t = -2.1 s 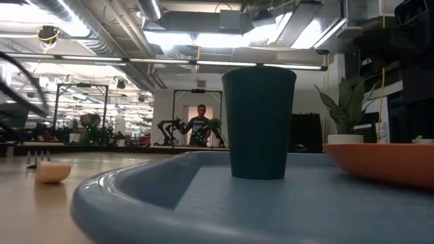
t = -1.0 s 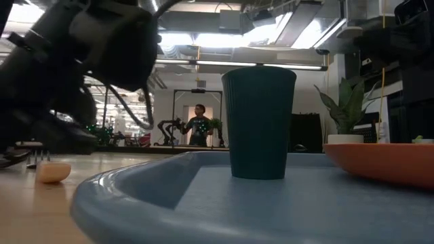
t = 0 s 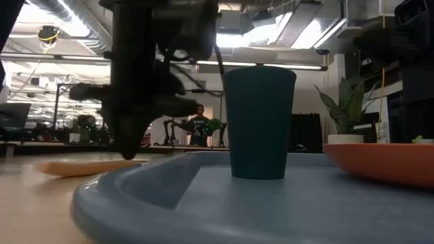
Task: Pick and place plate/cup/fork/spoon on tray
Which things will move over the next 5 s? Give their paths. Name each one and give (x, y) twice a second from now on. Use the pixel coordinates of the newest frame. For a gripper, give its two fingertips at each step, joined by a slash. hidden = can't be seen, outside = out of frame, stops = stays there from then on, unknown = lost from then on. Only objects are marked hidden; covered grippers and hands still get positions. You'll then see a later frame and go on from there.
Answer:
fork with peach handle: (98, 167) (115, 165) stops
robot's left gripper: (116, 157)/(116, 157) (87, 128)/(87, 128) (114, 103)/(114, 103) (142, 137)/(142, 137) (161, 134)/(163, 133) (201, 54)/(201, 52) (286, 16)/(286, 16) (355, 81)/(355, 81) (304, 109)/(304, 109) (298, 111)/(298, 111) (282, 127)/(282, 127)

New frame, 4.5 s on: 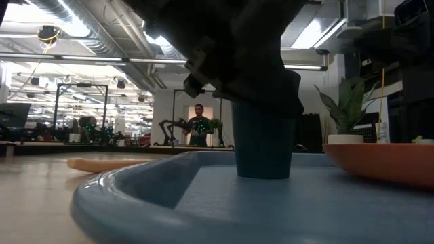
robot's left gripper: (298, 111)/(298, 111) (282, 127)/(282, 127) (285, 129)/(285, 129) (255, 28)/(255, 28) outside outside (222, 25)/(230, 19) (170, 92)/(181, 91) (120, 108)/(132, 113) (147, 123)/(155, 127) (129, 125)/(134, 131)

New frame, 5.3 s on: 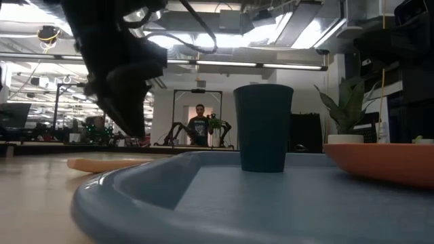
fork with peach handle: (115, 165) (115, 165) (115, 165) (114, 165) (112, 164) (103, 164) (89, 165) (96, 165) stops
metal spoon: hidden hidden hidden hidden hidden hidden (151, 150) (163, 122) (146, 87) (156, 96) (183, 134)
robot's left gripper: (134, 134)/(140, 136) (149, 136)/(157, 135) (156, 134)/(163, 134) (161, 147)/(167, 149) (158, 161)/(164, 164) (150, 167)/(153, 169) (148, 153)/(148, 153) (154, 121)/(154, 121) (156, 64)/(156, 63) (204, 100)/(204, 100) (241, 158)/(241, 158)
robot's right gripper: (358, 44)/(349, 48) (357, 44)/(349, 48) (357, 43)/(349, 48) (357, 44)/(349, 49) (357, 48)/(349, 53) (357, 49)/(349, 53) (357, 49)/(349, 53) (357, 50)/(349, 54) (357, 54)/(349, 58) stops

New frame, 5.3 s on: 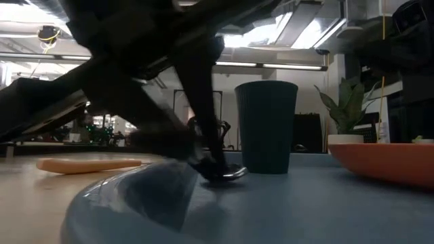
metal spoon: (200, 157) (269, 204) (268, 199) (268, 199) (268, 199) (268, 199) (268, 199) (268, 199) (268, 200) (265, 201) (252, 201)
robot's left gripper: (219, 169)/(224, 167) (221, 169)/(231, 163) (252, 77)/(261, 70) (304, 11)/(313, 3) (315, 62)/(318, 60) (315, 110)/(316, 110) (317, 160)/(318, 160) (308, 172)/(308, 172) (313, 198)/(313, 198) (314, 208)/(315, 208) (297, 216)/(297, 216)

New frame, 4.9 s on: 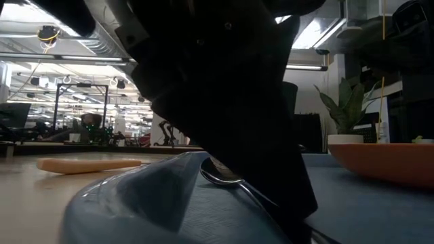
metal spoon: (259, 201) (225, 201) (212, 201) stops
blue tray: (256, 202) (248, 202) (244, 203) stops
robot's left gripper: (298, 215)/(298, 216) (286, 209)/(288, 210) (266, 172)/(267, 173) (157, 93)/(156, 94) (145, 94)/(145, 94) (136, 126)/(136, 126) (140, 129)/(140, 129) (132, 122)/(134, 121) (143, 117)/(145, 115) (138, 119)/(143, 117) (112, 136)/(121, 134)

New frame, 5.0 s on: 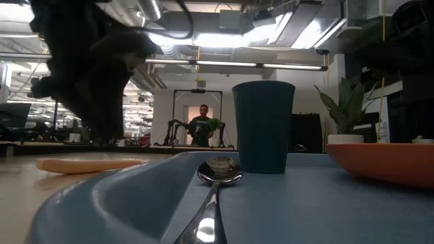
fork with peach handle: (96, 165) (99, 166) (101, 166) (103, 167) (103, 167) (99, 155) (118, 115) (132, 99) (118, 57) (172, 50) (266, 59)
robot's left gripper: (112, 136)/(121, 134) (112, 154)/(120, 153) (116, 163)/(124, 162) (104, 171)/(112, 171) (107, 171)/(115, 170) (109, 156)/(114, 156) (125, 120)/(130, 119) (146, 107)/(154, 103) (150, 85)/(162, 79) (193, 78)/(210, 71) (256, 95)/(272, 87)

